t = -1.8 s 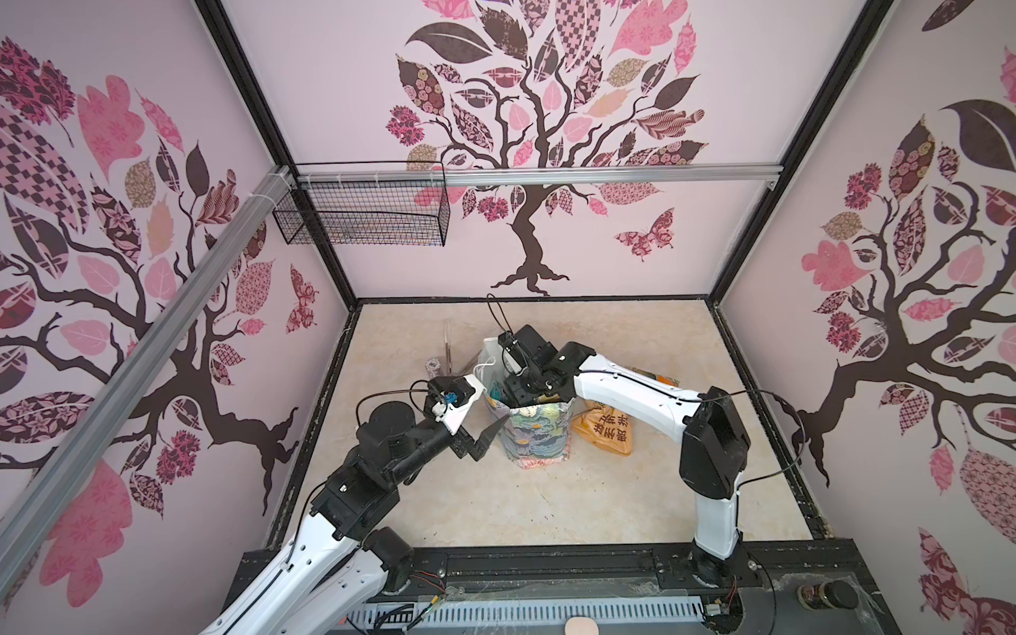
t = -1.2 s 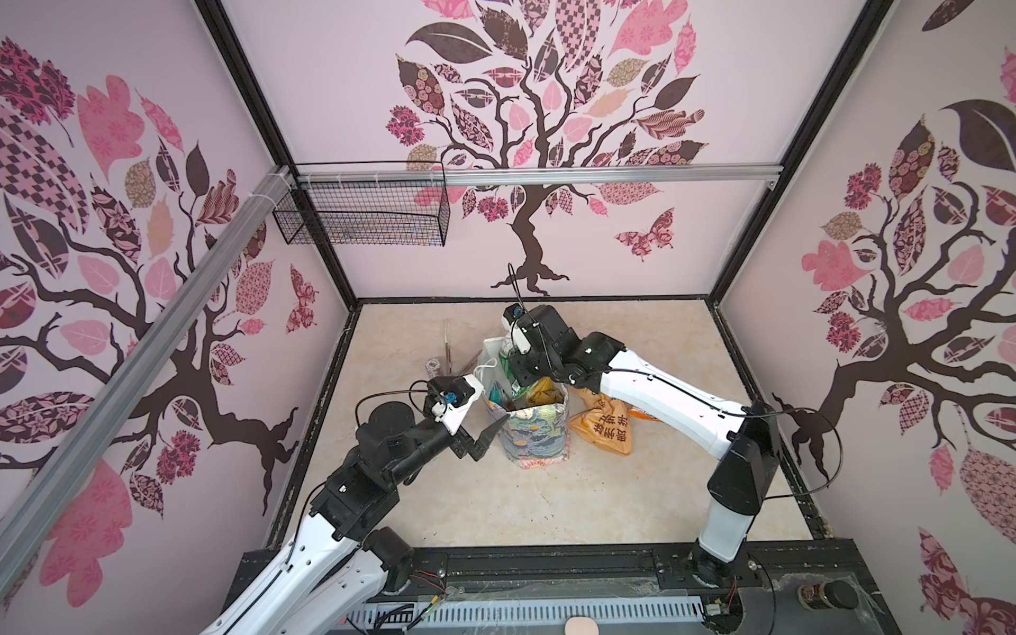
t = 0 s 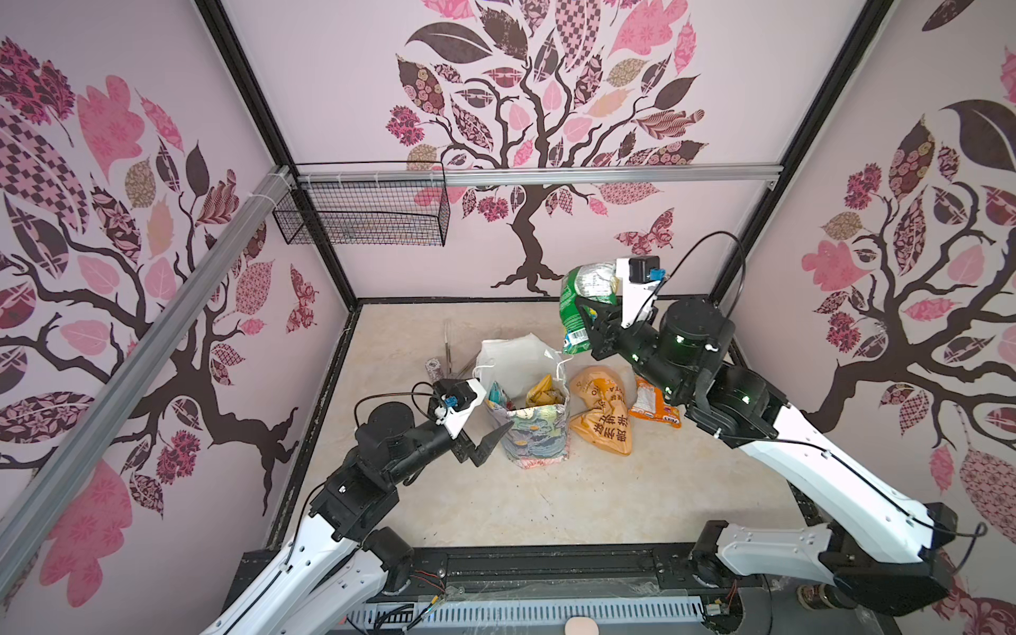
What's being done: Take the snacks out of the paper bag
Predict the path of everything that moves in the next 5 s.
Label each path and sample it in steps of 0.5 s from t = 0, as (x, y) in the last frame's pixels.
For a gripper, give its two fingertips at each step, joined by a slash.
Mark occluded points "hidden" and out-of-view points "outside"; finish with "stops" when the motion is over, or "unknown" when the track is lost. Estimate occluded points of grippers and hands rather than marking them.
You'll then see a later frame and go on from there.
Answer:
green and yellow Fox's packet: (589, 306) (645, 337) (656, 389) (657, 414) (656, 421) (657, 432) stops
robot's left gripper: (480, 381)/(512, 422) (502, 394)/(529, 438) (514, 403)/(538, 448) (510, 399)/(535, 444) (508, 398)/(534, 443) (507, 398)/(534, 443) (494, 390)/(525, 433) (475, 380)/(511, 419) (468, 377)/(506, 413) stops
robot's right gripper: (576, 299)/(585, 297) (631, 333)/(641, 333) (653, 386)/(662, 387) (654, 414)/(663, 415) (636, 412)/(661, 417) (622, 396)/(660, 401) (591, 344)/(626, 347) (547, 318)/(576, 316) (509, 347)/(538, 336) (508, 383)/(533, 369) (504, 399)/(530, 381)

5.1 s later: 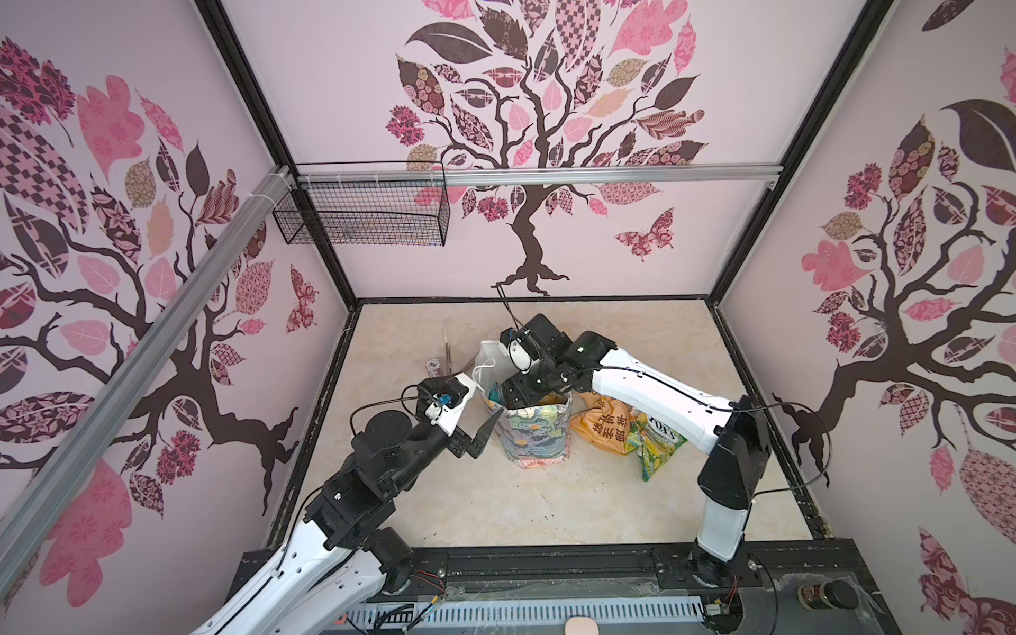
yellow snack packet: (543, 397) hidden hidden hidden hidden hidden (543, 398) (539, 389) (535, 377) (536, 348) (578, 322)
robot's left gripper: (463, 375)/(502, 409) (463, 374)/(502, 409) (465, 374)/(504, 408) (466, 374)/(504, 408) (465, 374)/(503, 408) (465, 374)/(503, 408) (465, 374)/(503, 408) (464, 374)/(503, 408) (472, 377)/(508, 413) (488, 385)/(519, 427) (504, 397)/(528, 443)
robot's right gripper: (505, 400)/(531, 381) (509, 411)/(534, 392) (505, 414)/(530, 395) (515, 411)/(523, 405) (520, 405)/(521, 404) (520, 390)/(521, 389) (518, 373)/(519, 372) (517, 361)/(518, 361) (508, 333)/(509, 333) (518, 308)/(519, 308) (569, 269)/(570, 269)

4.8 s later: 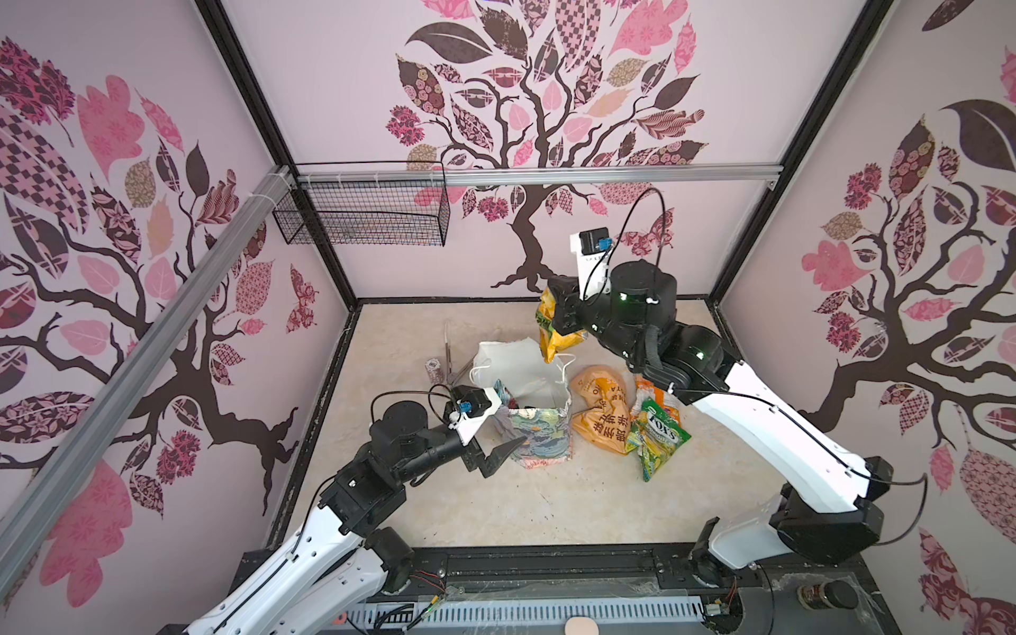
yellow snack packet: (557, 324) (619, 317) (637, 343) (632, 364) (627, 358) stops
robot's left gripper: (498, 392)/(525, 437) (513, 403)/(533, 451) (510, 401)/(532, 448) (505, 398)/(529, 444) (504, 397)/(529, 442) (503, 396)/(528, 441) (493, 389)/(522, 431) (467, 376)/(505, 409) (435, 367)/(481, 390) stops
robot's right gripper: (548, 281)/(550, 281) (619, 269)/(621, 269) (644, 298)/(646, 298) (630, 327)/(631, 327) (598, 341)/(613, 339) (585, 334)/(614, 333) (572, 299)/(605, 300) (529, 300)/(561, 291) (490, 339)/(520, 316) (500, 371)/(520, 352) (502, 391)/(520, 372)

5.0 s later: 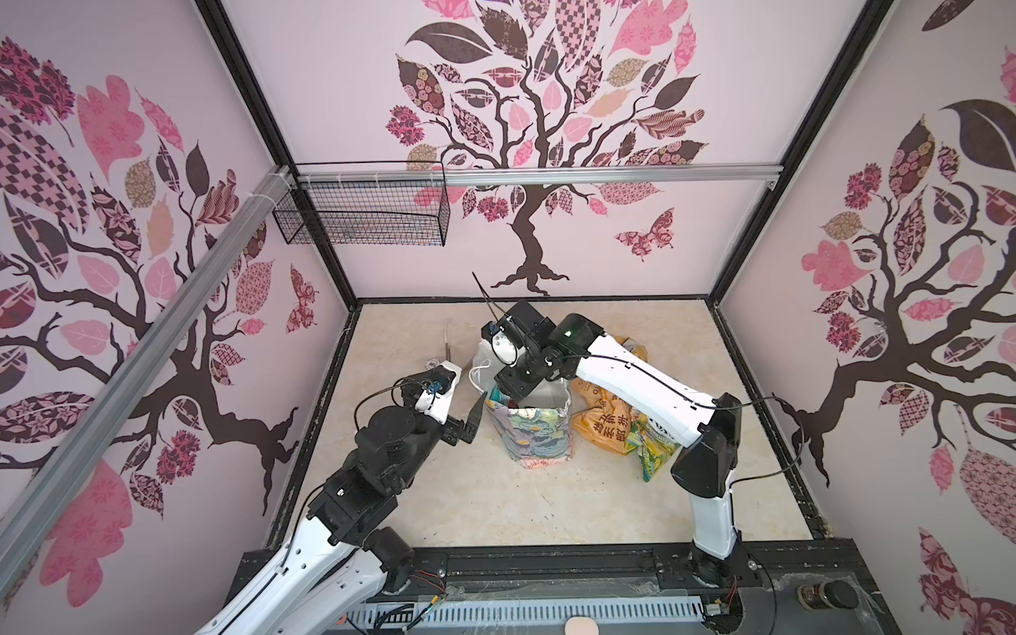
teal snack packet: (503, 402) (503, 402) (503, 402) (503, 402) hidden hidden hidden (507, 392) (503, 384) (505, 376) (506, 365)
robot's right gripper: (502, 391)/(520, 372) (509, 403)/(527, 385) (512, 413)/(534, 391) (519, 425)/(543, 400) (514, 430)/(542, 406) (512, 425)/(534, 410) (520, 417)/(522, 416) (524, 411)/(525, 410) (523, 401)/(524, 400) (522, 390)/(523, 389) (521, 379)/(522, 378)

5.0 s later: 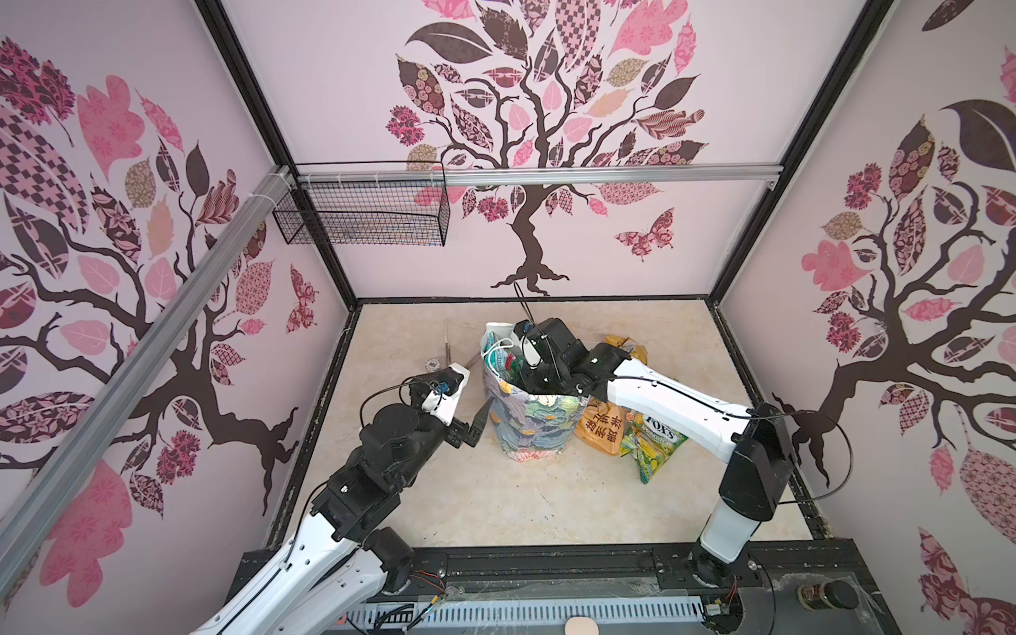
teal snack packet: (506, 365) (510, 376) (511, 380) (506, 373) (509, 358) (512, 327) (514, 297) (518, 265) (543, 240) (611, 292) (606, 370)
green and white snack packet: hidden hidden hidden (533, 406) (535, 392) (535, 375) (532, 354) (533, 331) (552, 312) (611, 358) (619, 430)
robot's left gripper: (450, 370)/(492, 398) (453, 368)/(492, 376) (474, 375)/(504, 366) (472, 386)/(498, 379) (464, 386)/(495, 379) (465, 381)/(499, 376) (462, 378)/(499, 374) (467, 367)/(503, 373) (486, 361)/(519, 382) (496, 365)/(530, 398) (493, 364)/(527, 401)
robot's right gripper: (521, 379)/(522, 378) (527, 405)/(528, 404) (524, 403)/(525, 402) (523, 379)/(524, 379) (528, 369)/(529, 368) (528, 340)/(529, 340) (529, 320)/(530, 320) (529, 281)/(530, 281) (553, 258)/(554, 258) (625, 304)/(627, 304) (619, 387)/(620, 387)

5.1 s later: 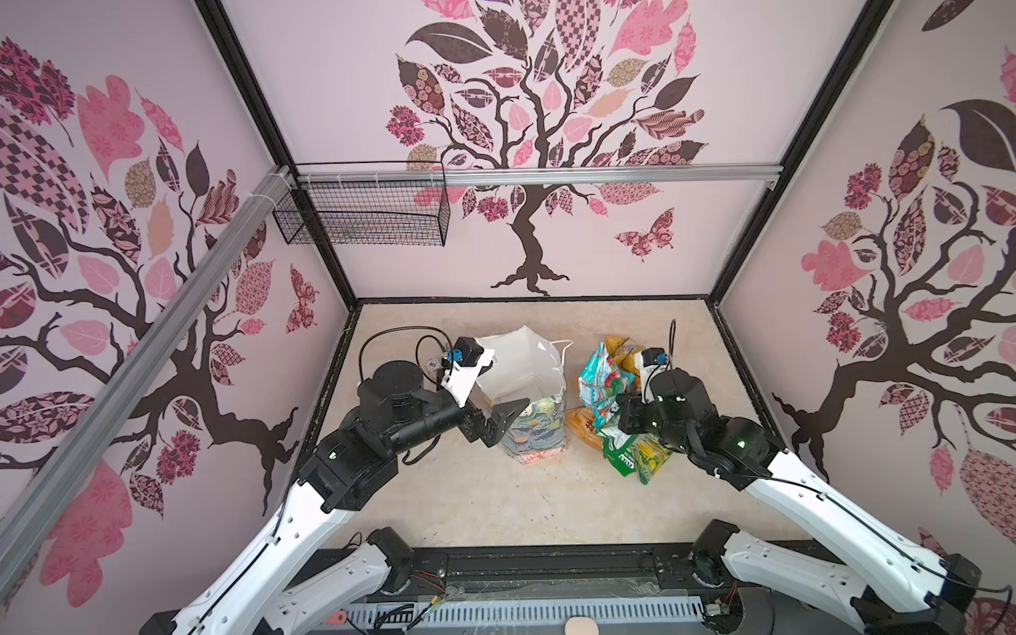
teal snack packet: (603, 381) (594, 444) (568, 468) (543, 468) stops
green and white snack packet: (619, 440) (621, 498) (613, 498) (608, 487) stops
robot's left gripper: (492, 364)/(527, 401) (488, 361)/(524, 397) (486, 361)/(523, 396) (482, 360)/(520, 393) (475, 358)/(515, 388) (430, 366)/(478, 378) (380, 411)/(427, 397) (364, 427)/(409, 409) (366, 418)/(408, 404) (389, 382)/(429, 378) (388, 385)/(426, 381)
robot's right gripper: (617, 397)/(619, 397) (607, 456)/(608, 456) (587, 472)/(588, 471) (571, 463)/(582, 452) (576, 424)/(613, 406) (656, 374)/(699, 387) (676, 380)/(716, 398) (656, 384)/(696, 392) stops

